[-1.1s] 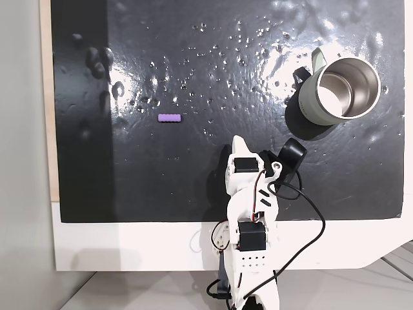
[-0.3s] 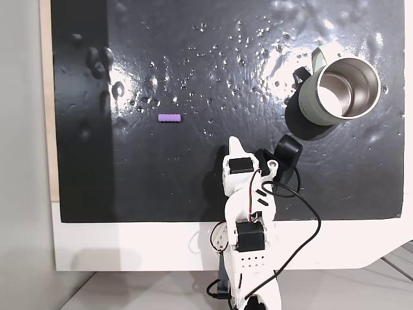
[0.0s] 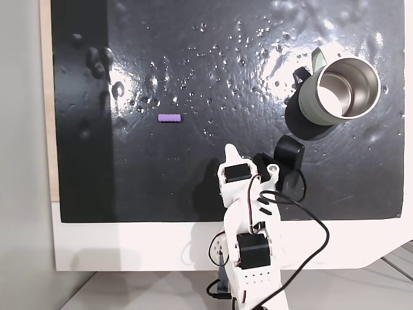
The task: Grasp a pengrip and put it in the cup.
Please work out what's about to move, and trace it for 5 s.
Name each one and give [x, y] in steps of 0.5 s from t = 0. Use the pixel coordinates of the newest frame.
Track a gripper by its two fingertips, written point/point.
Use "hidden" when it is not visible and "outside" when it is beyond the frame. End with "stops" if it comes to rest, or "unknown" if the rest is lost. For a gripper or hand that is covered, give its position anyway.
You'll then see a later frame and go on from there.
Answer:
purple pen grip: [169, 118] [169, 118] hidden hidden hidden hidden hidden hidden hidden [298, 108] [347, 86]
gripper: [233, 146]/[233, 146] [209, 139]/[209, 139] [185, 115]/[190, 90] [176, 121]/[180, 96] [176, 119]/[180, 95] [170, 126]/[172, 104] [169, 125]/[169, 123] [160, 115]/[159, 114] [198, 109]/[198, 108] [295, 111]/[295, 110] [356, 85]/[357, 84]

